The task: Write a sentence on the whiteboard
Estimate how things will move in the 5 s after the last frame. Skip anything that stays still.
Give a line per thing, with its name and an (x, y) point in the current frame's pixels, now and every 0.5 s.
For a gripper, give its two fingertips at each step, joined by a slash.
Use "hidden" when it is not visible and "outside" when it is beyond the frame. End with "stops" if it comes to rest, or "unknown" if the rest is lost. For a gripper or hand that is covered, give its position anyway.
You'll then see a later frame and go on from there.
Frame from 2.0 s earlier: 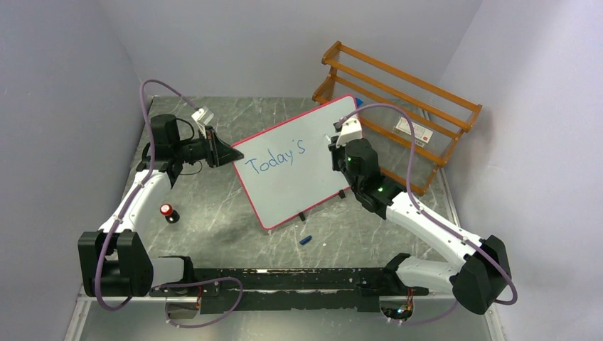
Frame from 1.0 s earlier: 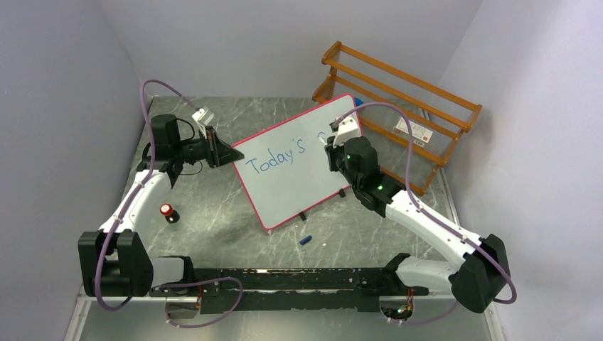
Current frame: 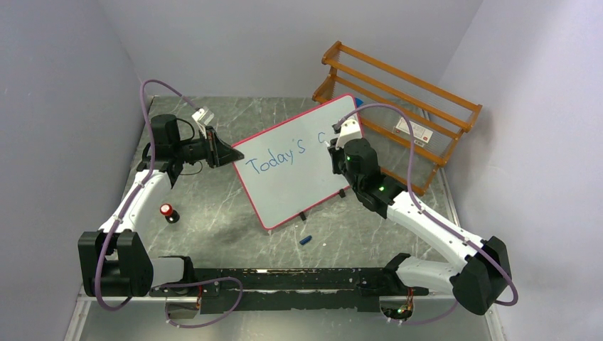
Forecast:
white marker pen: (332, 149) (331, 147) (331, 145) (331, 144) (334, 149) (338, 149) (323, 165) (310, 187) (296, 197) (286, 198) (282, 195)
robot's right gripper: (332, 150)/(334, 149) (332, 146)/(334, 146) (332, 145)/(334, 144) (332, 145)/(334, 145) (334, 150)/(336, 149) (338, 150)/(339, 149) (324, 167)/(326, 166) (311, 189)/(313, 188) (295, 202)/(297, 200) (291, 197)/(292, 196) (286, 194)/(288, 193)

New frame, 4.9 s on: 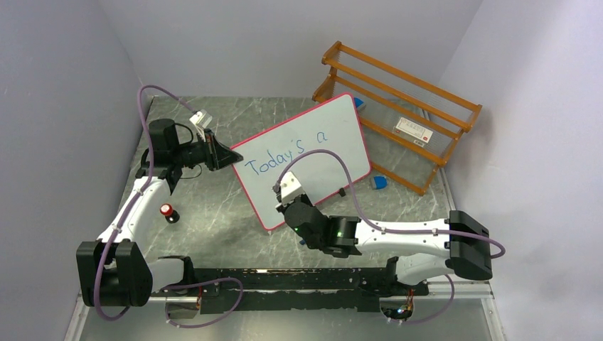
white marker pen: (282, 196) (283, 193) (284, 193) (286, 196) (288, 196) (289, 195) (288, 194) (290, 193) stops
robot's right gripper: (286, 194)/(288, 193) (286, 192)/(288, 191) (289, 196)/(291, 195) (292, 202)/(294, 201) (294, 203)/(296, 202) (292, 199)/(293, 198) (291, 198)/(292, 197) (294, 195)/(296, 194) (297, 196)/(299, 195) (298, 199)/(299, 198) (297, 202)/(298, 201)

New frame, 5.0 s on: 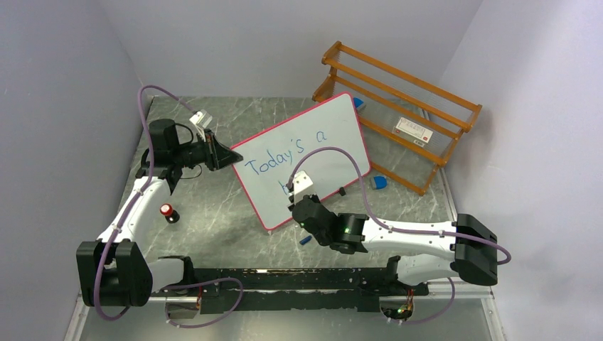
white marker pen: (293, 197) (292, 196) (294, 193) (295, 187) (294, 185) (295, 187) (299, 192) (302, 194) (306, 193) stops
robot's right gripper: (297, 202)/(298, 201) (295, 204)/(297, 203) (300, 194)/(301, 193) (297, 188)/(298, 187) (296, 186)/(298, 185) (298, 190)/(300, 189) (302, 197)/(303, 196) (304, 198)/(305, 197) (306, 194)/(308, 193) stops

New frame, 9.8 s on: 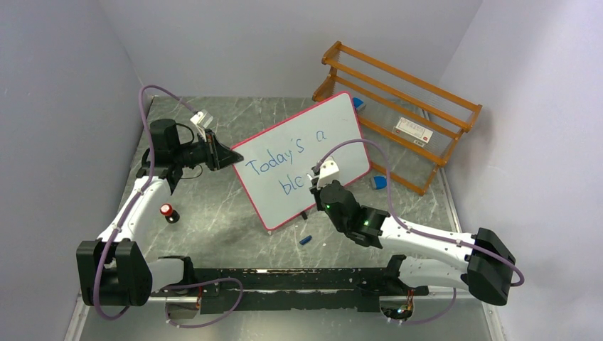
robot's left gripper: (242, 157)/(242, 158) (242, 157)/(242, 158) (242, 157)/(242, 158) (242, 157)/(242, 158) (242, 157)/(242, 158) (242, 157)/(242, 158) (237, 155)/(242, 159) (237, 173)/(245, 177) (257, 191)/(261, 192) stops

